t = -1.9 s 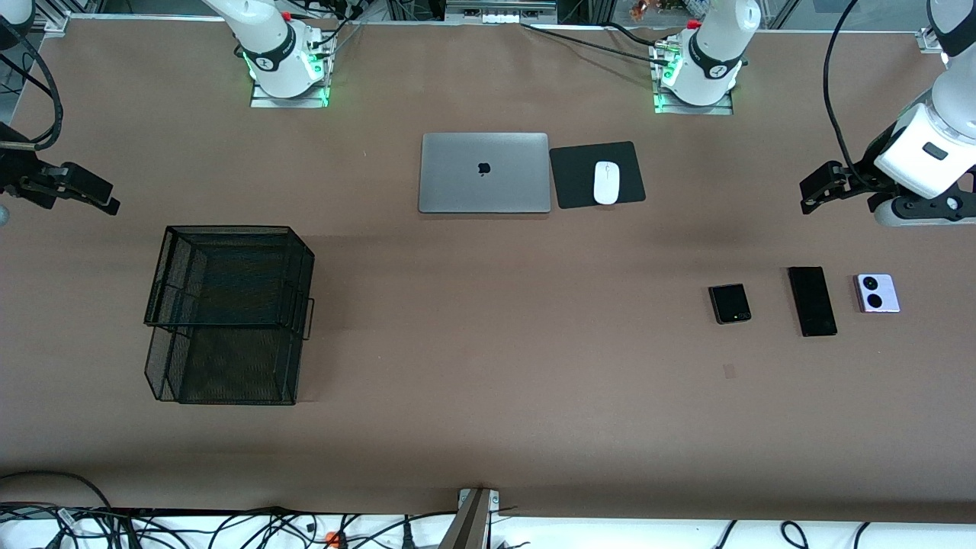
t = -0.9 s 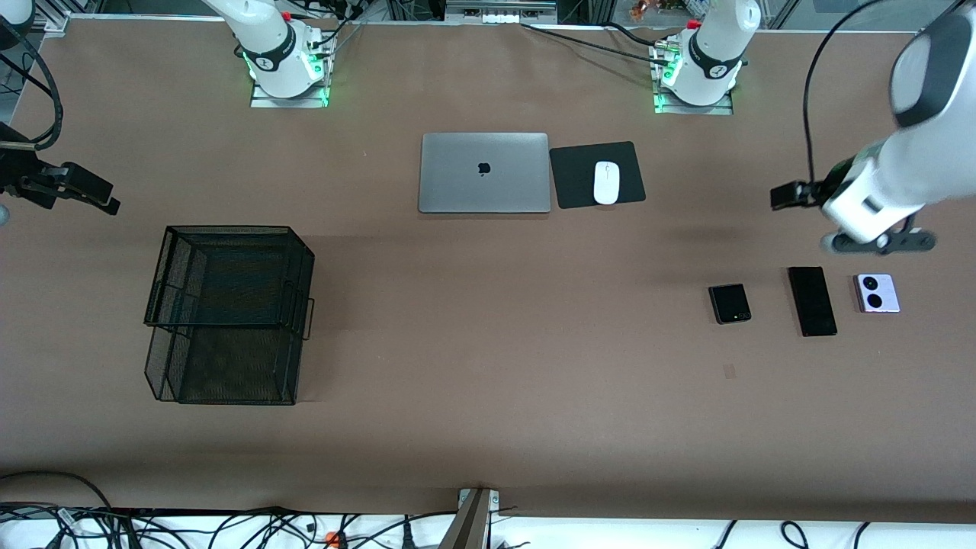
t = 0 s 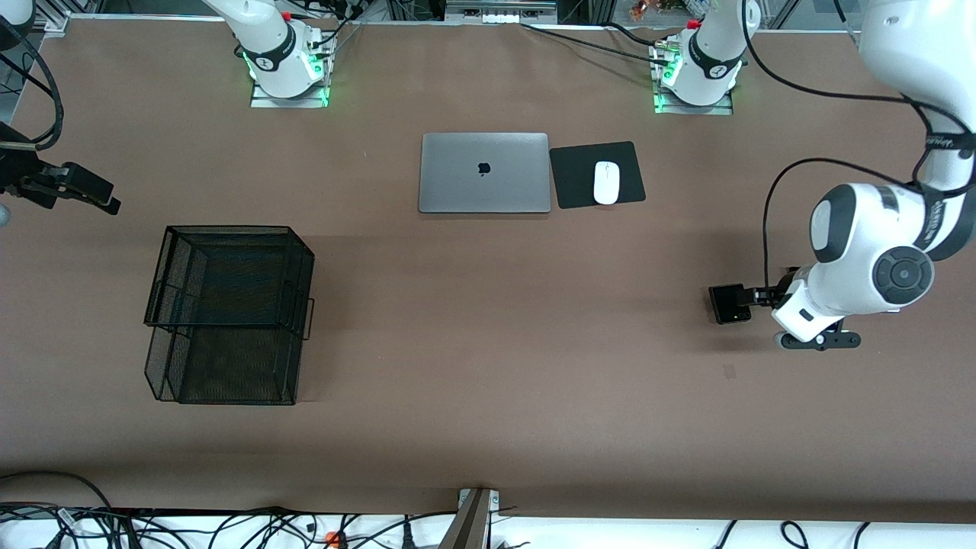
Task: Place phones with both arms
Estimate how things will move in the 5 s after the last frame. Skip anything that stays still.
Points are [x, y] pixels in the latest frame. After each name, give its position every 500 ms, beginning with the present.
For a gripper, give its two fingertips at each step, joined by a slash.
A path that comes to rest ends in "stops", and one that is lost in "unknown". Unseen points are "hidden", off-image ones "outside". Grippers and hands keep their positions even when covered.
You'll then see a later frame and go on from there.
small square black phone: [729, 303] [729, 303] [729, 303] [725, 302] [640, 290] [516, 285] [501, 296] stops
robot's left gripper: [743, 299]/[788, 298] [723, 310]/[763, 309] [710, 305]/[749, 302] [708, 302]/[740, 300] [621, 289]/[655, 293] [500, 286]/[533, 291] [488, 303]/[526, 305] [588, 301]/[633, 296] [692, 310]/[741, 310] [787, 329]/[834, 328] [789, 331]/[830, 333]
robot's right gripper: [55, 203]/[114, 209] [55, 203]/[114, 209] [55, 203]/[114, 209] [55, 203]/[114, 209] [56, 203]/[114, 209] [56, 203]/[114, 209] [56, 203]/[115, 209] [57, 205]/[116, 211] [135, 212]/[194, 210] [337, 225]/[389, 228] [472, 222]/[518, 225]

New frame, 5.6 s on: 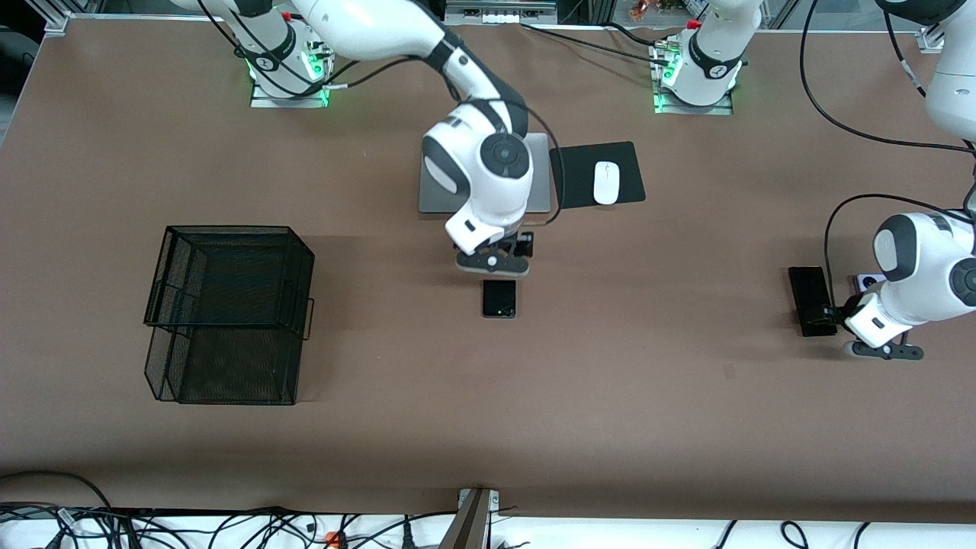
small square black phone: [499, 299] [499, 299] [499, 299] [482, 297] [445, 292] [409, 287] [270, 275] [208, 278] [197, 282] stops
long black smartphone: [811, 300] [811, 300] [811, 300] [781, 297] [717, 290] [653, 283] [552, 288] [523, 286] stops
robot's left gripper: [806, 321]/[846, 324] [794, 310]/[832, 313] [793, 307]/[829, 309] [795, 307]/[826, 309] [778, 311]/[814, 317] [641, 291]/[676, 295] [532, 295]/[564, 296] [505, 292]/[535, 290] [512, 290]/[550, 286] [593, 295]/[635, 283] [688, 284]/[733, 274]
robot's right gripper: [469, 257]/[511, 262] [475, 285]/[515, 287] [478, 290]/[517, 292] [483, 294]/[515, 296] [474, 291]/[508, 294] [395, 277]/[436, 278] [263, 276]/[306, 271] [176, 265]/[217, 260] [183, 278]/[220, 275] [170, 281]/[210, 278] [153, 279]/[201, 277]

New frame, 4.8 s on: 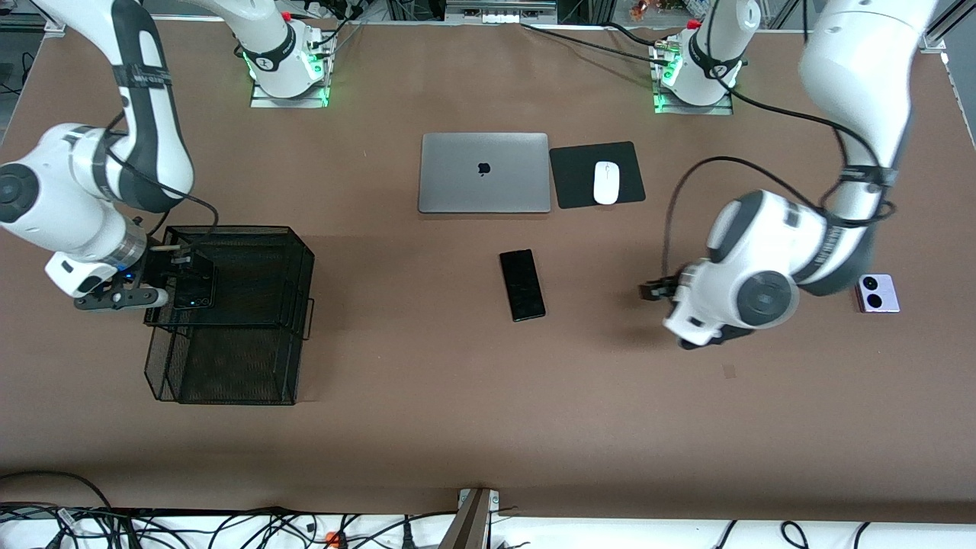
long black smartphone: [522, 285] [522, 285] [522, 285] [522, 285] [522, 285] [522, 285] [522, 285] [522, 286] [515, 277] [449, 262] [273, 262]
lavender flip phone: [877, 293] hidden hidden hidden [877, 293] [877, 293] [877, 293] [877, 293] [880, 299] [847, 306] [698, 297]
robot's left gripper: [651, 284]/[695, 272] [777, 289]/[825, 282] [861, 288]/[909, 288] [861, 290]/[903, 295] [860, 287]/[900, 291] [863, 290]/[903, 289] [860, 291]/[898, 288] [853, 290]/[891, 288] [858, 296]/[890, 293] [828, 301]/[865, 301] [680, 291]/[718, 297]
robot's right gripper: [159, 283]/[206, 280] [159, 276]/[210, 274] [308, 271]/[358, 269] [460, 266]/[506, 261] [506, 256]/[547, 246] [505, 276]/[543, 265] [502, 286]/[539, 275] [506, 288]/[536, 279] [497, 275]/[530, 267] [433, 254]/[474, 251] [272, 255]/[316, 253]

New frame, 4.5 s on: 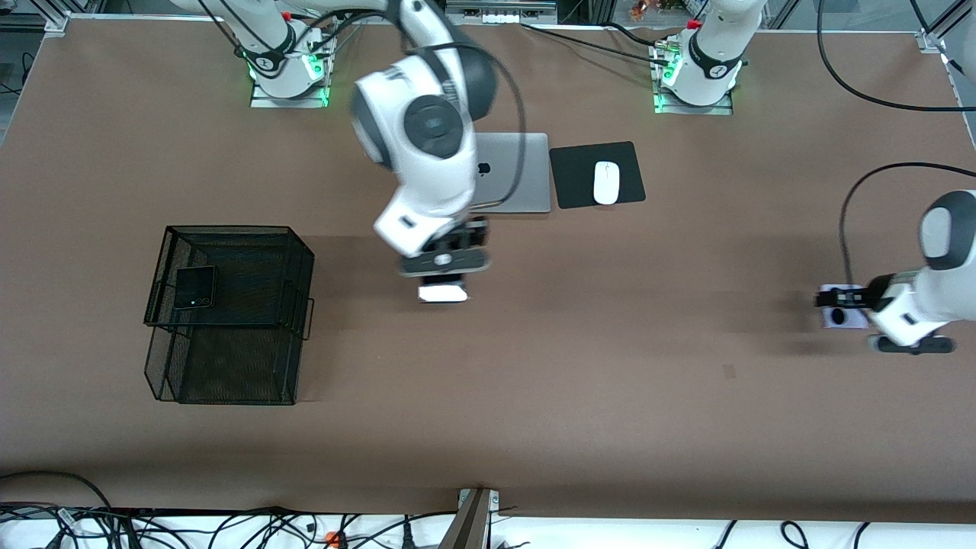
long black smartphone: [444, 261] [259, 262] [246, 269] [244, 273] [251, 275] stops
lavender flip phone: [843, 307] [687, 296] [588, 291] [523, 288] stops
robot's left gripper: [820, 301]/[858, 301] [665, 288]/[702, 294] [529, 280]/[564, 282] [505, 282]/[537, 281] [531, 300]/[572, 295] [639, 293]/[691, 289] [736, 247]/[797, 243] [829, 217]/[893, 211] [817, 195]/[880, 191] [814, 197]/[878, 194] [805, 207]/[868, 205]
robot's right gripper: [422, 254]/[463, 252] [260, 254]/[304, 252] [210, 262]/[250, 258] [223, 265]/[260, 263] [227, 268]/[272, 267] [216, 257]/[265, 252] [240, 243]/[293, 242] [413, 247]/[462, 253] [496, 240]/[540, 239] [502, 268]/[543, 266] [500, 280]/[539, 279]

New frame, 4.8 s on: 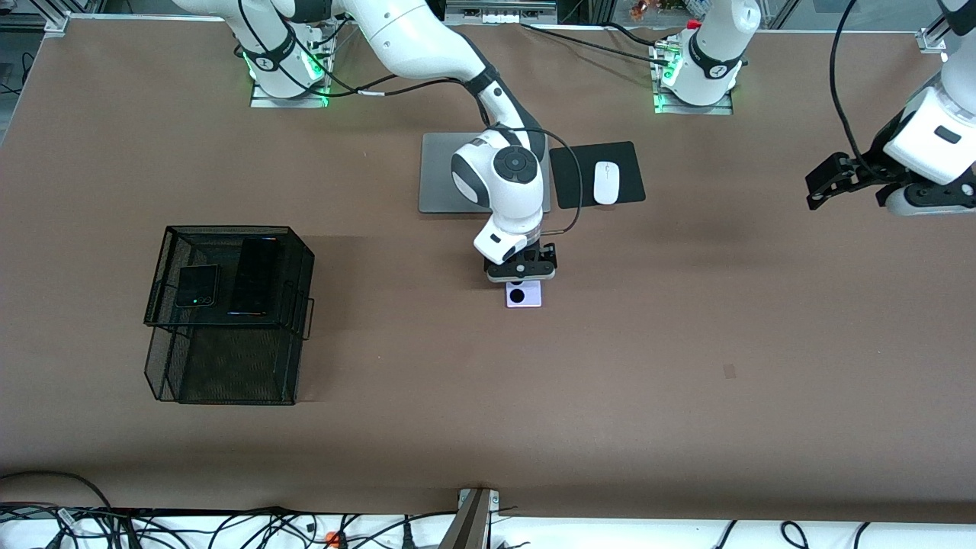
lavender flip phone: [523, 288] [521, 289] [519, 289] [511, 280] [445, 279] [313, 305] [179, 354] [196, 373] [223, 374] stops
robot's right gripper: [500, 278]/[539, 277] [500, 282]/[539, 280] [504, 284]/[537, 283] [492, 280]/[528, 281] [441, 245]/[484, 247] [277, 292]/[325, 291] [147, 344]/[196, 339] [171, 367]/[213, 360] [203, 367]/[240, 361] [185, 367]/[230, 361] [117, 318]/[170, 310]

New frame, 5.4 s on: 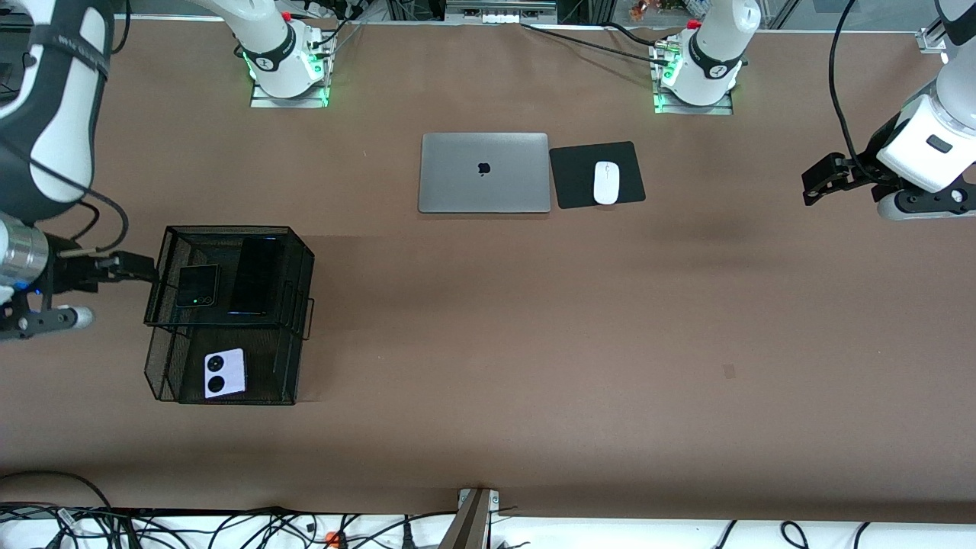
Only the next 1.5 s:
robot's right gripper: [97, 286]/[154, 278] [94, 235]/[152, 232] [45, 187]/[108, 188] [47, 182]/[110, 183]

